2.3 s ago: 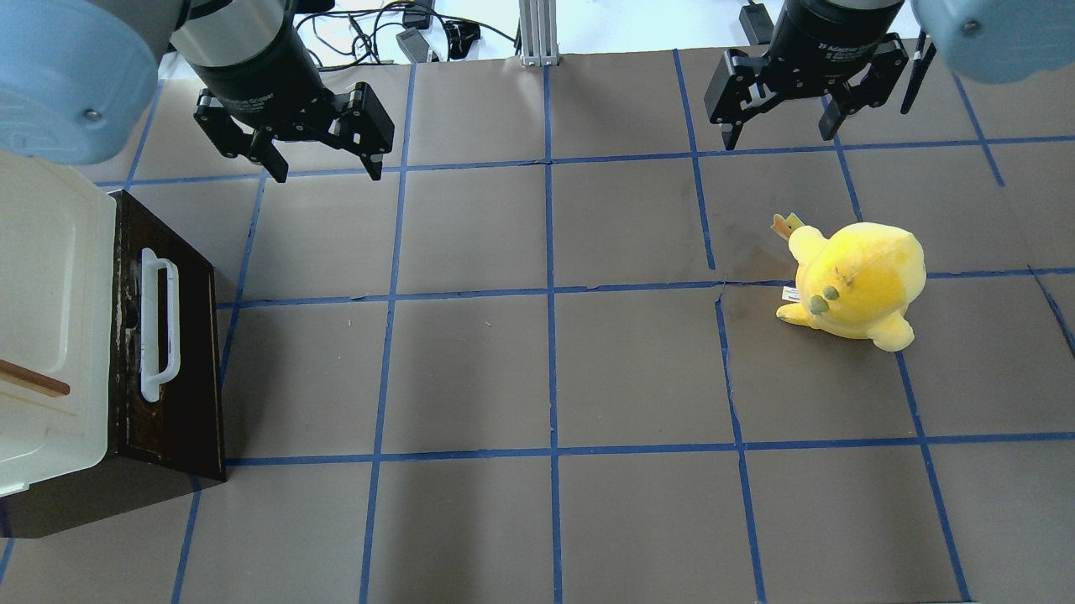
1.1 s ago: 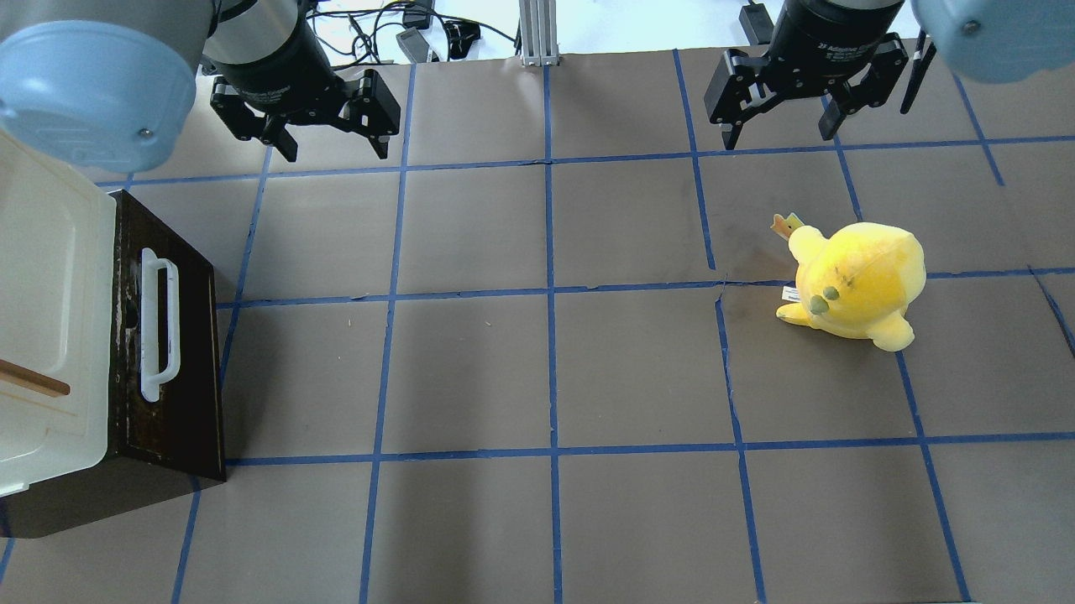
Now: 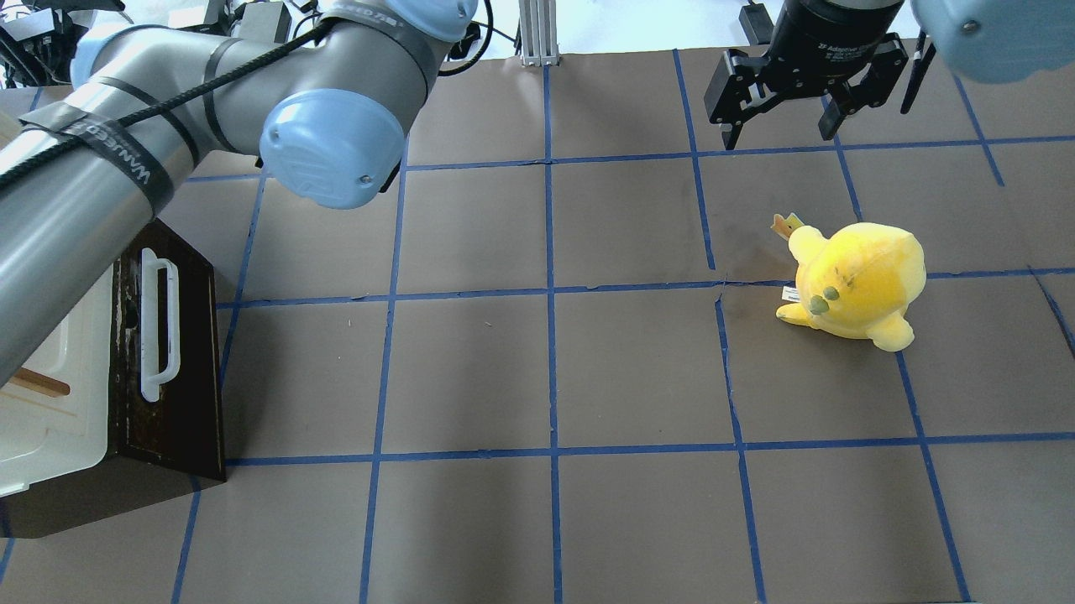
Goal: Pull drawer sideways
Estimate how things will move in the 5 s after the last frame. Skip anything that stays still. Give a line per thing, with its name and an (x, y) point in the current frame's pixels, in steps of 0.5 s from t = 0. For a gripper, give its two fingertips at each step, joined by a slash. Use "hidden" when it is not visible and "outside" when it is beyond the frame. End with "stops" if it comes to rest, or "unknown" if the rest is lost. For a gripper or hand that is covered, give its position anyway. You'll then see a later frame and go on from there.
robot's left gripper: (264, 164)/(342, 192) (268, 184)/(334, 218) (249, 206)/(309, 241) (195, 223)/(253, 261) (185, 246)/(239, 282) (167, 281)/(223, 310) (158, 305)/(214, 332) (148, 300)/(204, 332) (135, 301)/(192, 333) (138, 308)/(195, 341) (144, 313)/(203, 346)

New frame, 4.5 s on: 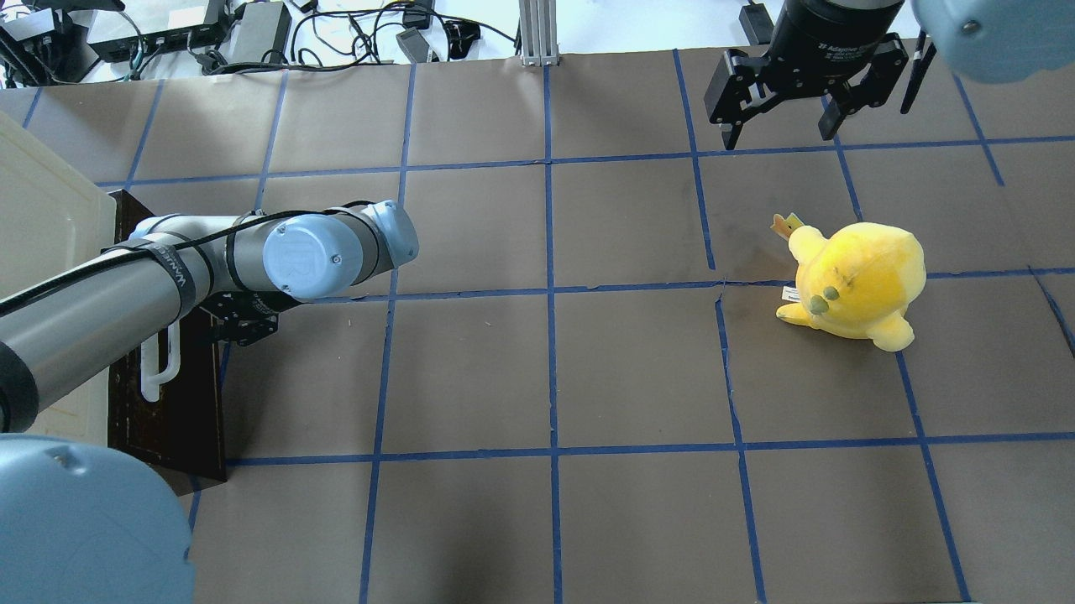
robot's left gripper: (138, 308)/(195, 341) (145, 313)/(203, 346) (150, 314)/(208, 340) (153, 324)/(212, 343) (147, 320)/(205, 338) (147, 320)/(183, 332) (156, 324)/(174, 330) (159, 323)/(171, 327) (164, 325)/(176, 329) (169, 320)/(180, 324) (182, 321)/(193, 325)

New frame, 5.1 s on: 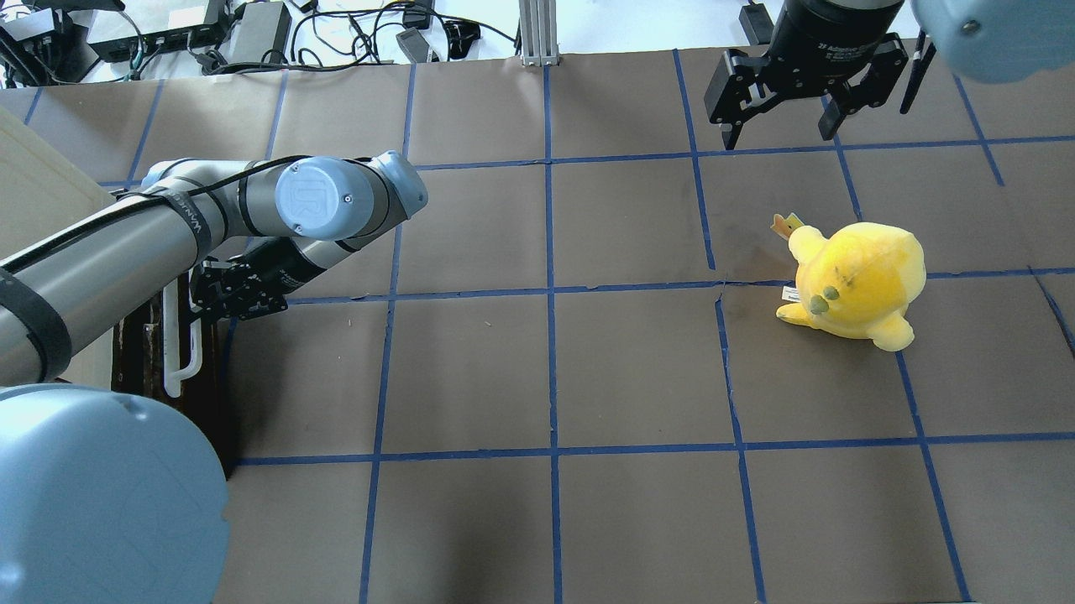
dark wooden drawer with white handle: (118, 331) (136, 329) (153, 328) (167, 327) (176, 325) (184, 324) stops
robot's left gripper: (184, 321)/(195, 325) (199, 313)/(210, 317) (215, 308)/(226, 312) (235, 306)/(245, 310) (246, 304)/(257, 307) (249, 301)/(262, 305) (239, 290)/(283, 305) (253, 266)/(312, 286) (263, 241)/(333, 257) (262, 222)/(346, 228) (212, 219)/(309, 225)

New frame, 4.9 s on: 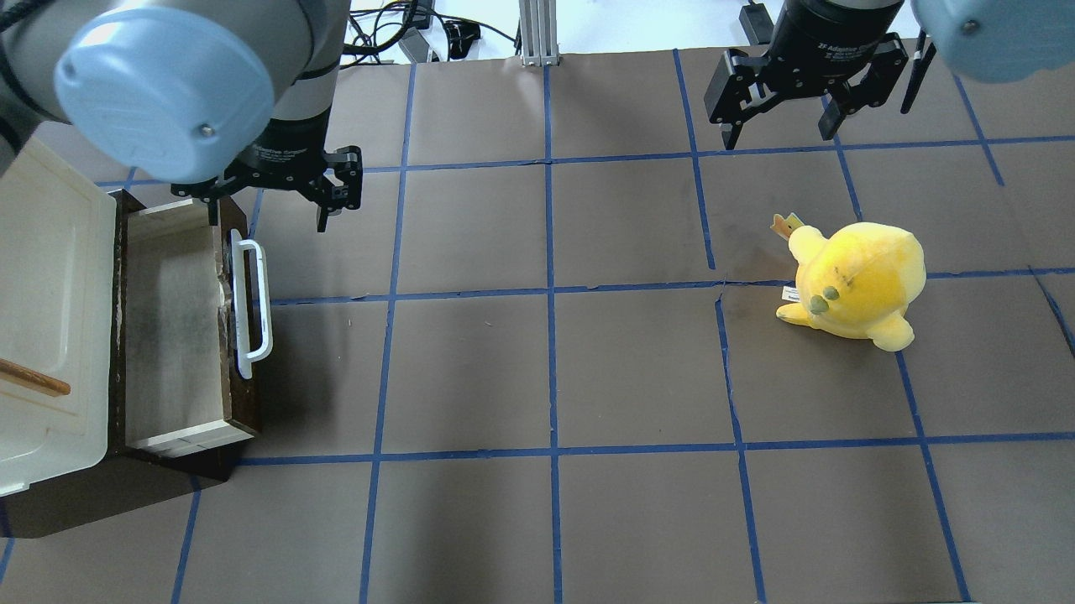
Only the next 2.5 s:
robot's left gripper: (220, 219)/(316, 225) (152, 212)/(255, 222) (174, 216)/(269, 219) (259, 217)/(342, 210) (242, 219)/(329, 215) (198, 201)/(292, 203)

